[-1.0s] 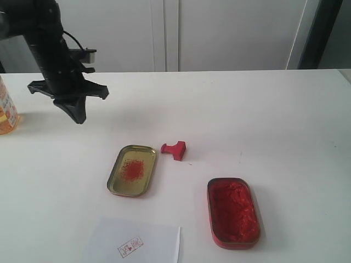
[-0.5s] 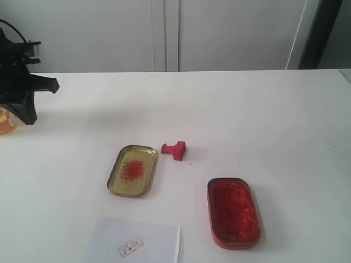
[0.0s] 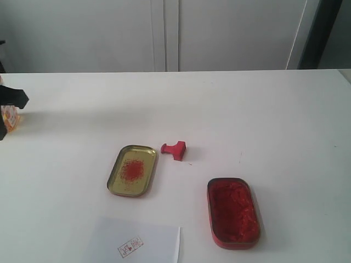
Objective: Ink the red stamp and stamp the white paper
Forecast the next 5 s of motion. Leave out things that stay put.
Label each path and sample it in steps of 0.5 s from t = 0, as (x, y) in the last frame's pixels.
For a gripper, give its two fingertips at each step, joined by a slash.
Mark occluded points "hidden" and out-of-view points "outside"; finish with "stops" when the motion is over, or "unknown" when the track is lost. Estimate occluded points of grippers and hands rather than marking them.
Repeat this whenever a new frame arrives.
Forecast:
robot's left gripper: (0, 131)/(3, 131) outside outside outside outside outside outside stops

